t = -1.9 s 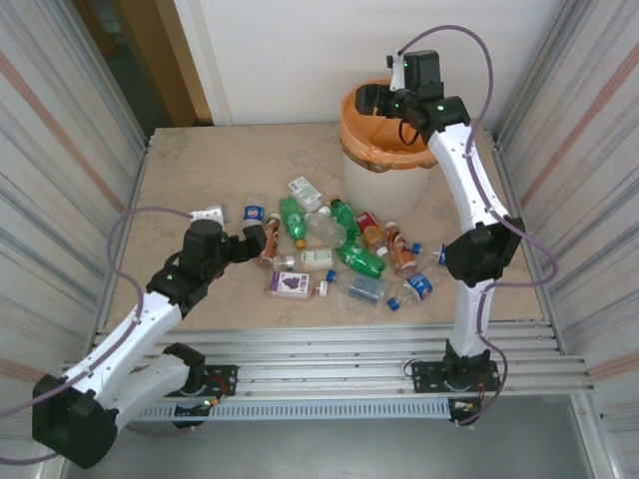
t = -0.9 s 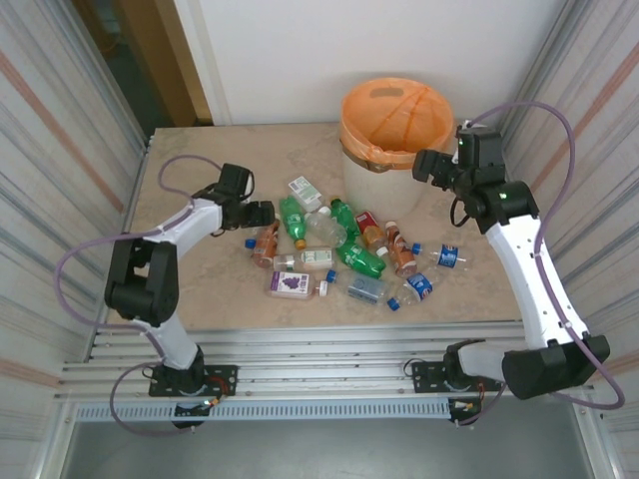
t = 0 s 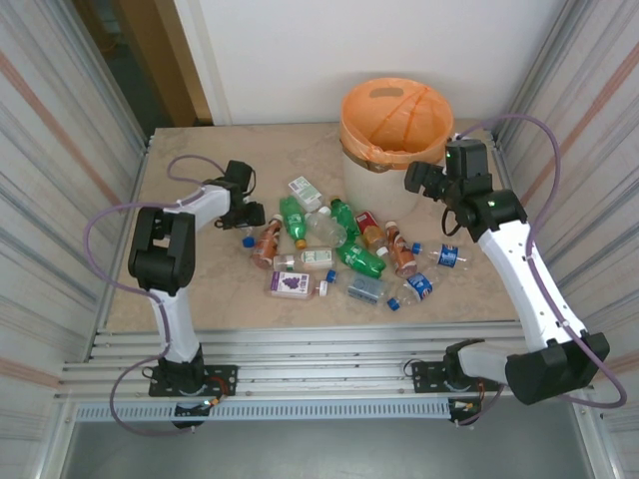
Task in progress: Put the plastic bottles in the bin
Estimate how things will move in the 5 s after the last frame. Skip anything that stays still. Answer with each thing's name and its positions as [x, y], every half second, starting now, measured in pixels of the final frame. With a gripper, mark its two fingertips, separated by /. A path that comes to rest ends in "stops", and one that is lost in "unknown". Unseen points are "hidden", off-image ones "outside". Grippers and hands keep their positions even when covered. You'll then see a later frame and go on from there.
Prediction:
clear bottle with blue label: [249, 217] [256, 216] [263, 216] [271, 216] [279, 217] [279, 217] [287, 212] [331, 129] [386, 77] [396, 101] [385, 138]
robot's left gripper: [238, 223]/[258, 221] [238, 224]/[254, 222] [239, 215]/[256, 214] [270, 213]/[284, 218] [281, 212]/[293, 220] [279, 212]/[293, 220] [268, 204]/[296, 221] [238, 203]/[271, 217] [216, 209]/[253, 215] [215, 217]/[251, 218] [224, 220]/[259, 220]
robot's right gripper: [417, 173]/[456, 181] [410, 173]/[448, 181] [363, 175]/[398, 178] [290, 189]/[316, 185] [270, 198]/[289, 194] [267, 199]/[280, 197] [277, 189]/[290, 189] [323, 106]/[337, 107] [386, 51]/[403, 56] [394, 83]/[411, 90] [382, 108]/[403, 115]

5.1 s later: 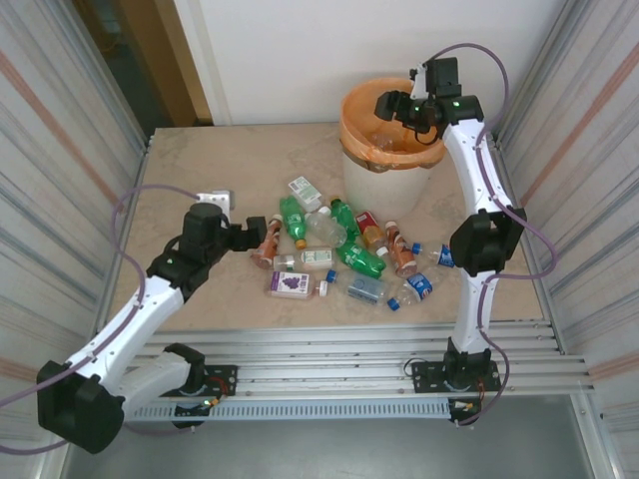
brown coffee bottle: [267, 242] [267, 242] [266, 242] [265, 242] [264, 242] [261, 230] [258, 210] [261, 201] [269, 197] [272, 195] [297, 175]
robot's left gripper: [224, 221]/[259, 220] [229, 226]/[264, 226] [241, 237]/[270, 238] [251, 242]/[276, 243] [252, 249]/[275, 250] [253, 251]/[271, 251] [249, 229]/[268, 229] [258, 219]/[274, 224] [268, 214]/[284, 222] [266, 213]/[286, 223] [257, 211]/[286, 227]
robot's right gripper: [380, 109]/[403, 117] [384, 106]/[415, 114] [419, 139]/[459, 146] [434, 179]/[473, 190] [433, 178]/[472, 190] [431, 179]/[470, 190] [383, 184]/[422, 187] [302, 186]/[329, 186] [263, 188]/[278, 188] [262, 192]/[271, 192] [288, 167]/[297, 168]

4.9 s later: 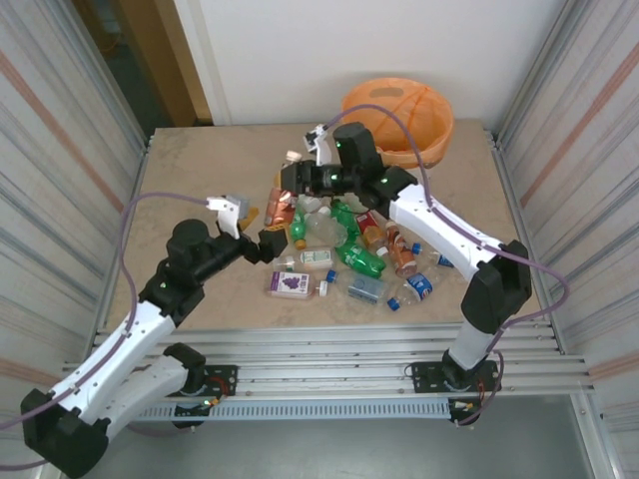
brown coffee bottle: [284, 191] [351, 115] [411, 92] [400, 115] [388, 139] [381, 153] stops
robot's left gripper: [259, 211]/[287, 226] [255, 211]/[284, 227] [251, 210]/[281, 224] [248, 210]/[279, 222] [245, 212]/[277, 223] [241, 213]/[274, 223] [238, 212]/[272, 221] [243, 214]/[276, 221] [237, 216]/[270, 218] stops
robot's right gripper: [278, 180]/[286, 181] [350, 100]/[360, 102] [411, 76]/[422, 81] [392, 107]/[402, 110] [375, 106]/[400, 111] [383, 99]/[416, 102] [412, 146]/[452, 150] [445, 208]/[483, 223] [441, 247]/[472, 271] [445, 247]/[468, 275] [443, 242]/[461, 273]

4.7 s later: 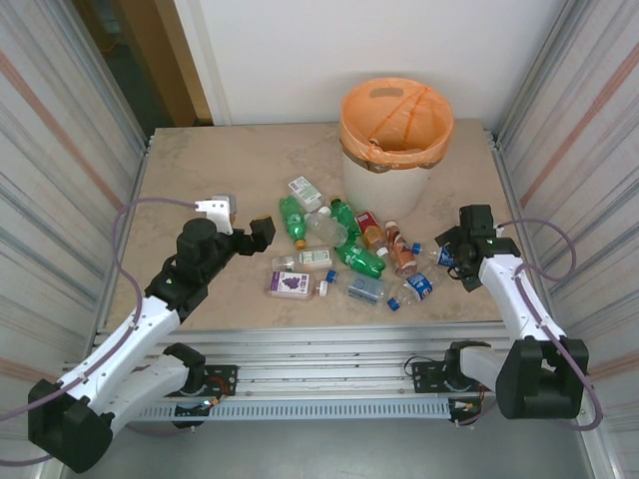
clear bottle with blue label: [443, 255] [443, 255] [444, 252] [445, 244] [446, 236] [454, 213] [471, 169] [465, 131] [425, 102] [403, 111] [394, 131]
robot's right gripper: [447, 244]/[467, 275] [442, 240]/[457, 271] [438, 235]/[450, 267] [438, 227]/[447, 254] [439, 225]/[446, 244] [448, 216]/[457, 230] [470, 181]/[482, 194] [483, 97]/[498, 107] [416, 70]/[433, 74] [396, 97]/[418, 99] [390, 103]/[419, 104]

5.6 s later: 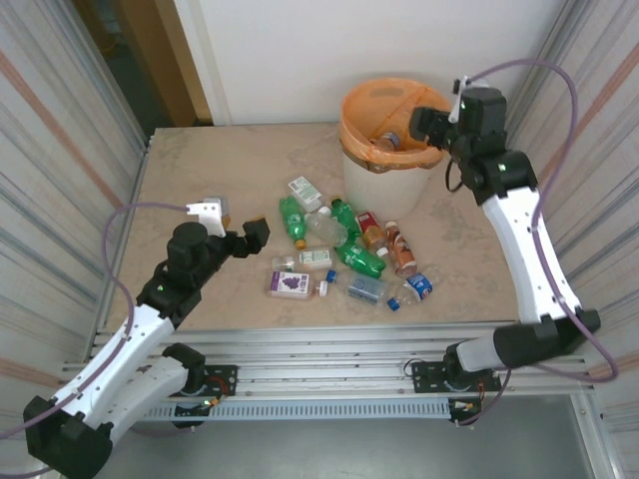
clear bottle with blue label: [416, 287] [416, 287] [416, 287] [416, 287] [416, 287] [416, 287] [416, 287] [416, 287] [421, 287] [434, 254] [448, 214]
robot's right gripper: [423, 115]/[459, 121] [437, 220]/[469, 235] [420, 281]/[446, 301] [404, 283]/[430, 303] [401, 284]/[427, 303] [399, 281]/[427, 300] [401, 281]/[426, 297] [401, 282]/[426, 297] [407, 284]/[424, 295] [420, 279]/[437, 291] [444, 218]/[464, 230]

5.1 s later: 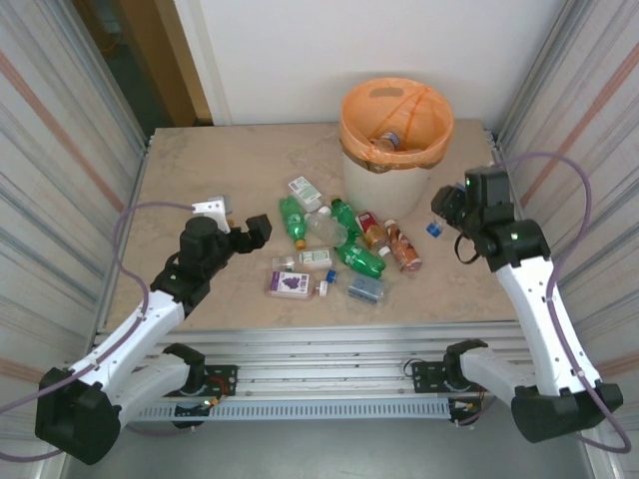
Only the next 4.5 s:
clear bottle with blue label: [451, 206] [436, 117] [403, 102] [383, 112] hidden hidden hidden hidden hidden hidden
robot's left gripper: [234, 221]/[265, 217] [234, 222]/[265, 217] [233, 224]/[263, 219] [232, 223]/[262, 218] [230, 224]/[261, 219] [229, 226]/[261, 221] [234, 229]/[265, 224] [241, 230]/[272, 225] stops
robot's right gripper: [444, 199]/[464, 211] [425, 110]/[445, 119] [395, 98]/[414, 103] [366, 120]/[390, 121] [367, 107]/[395, 108] [390, 122]/[424, 123] [411, 199]/[447, 202] [400, 238]/[434, 245] [397, 247]/[425, 254] [397, 249]/[422, 255]

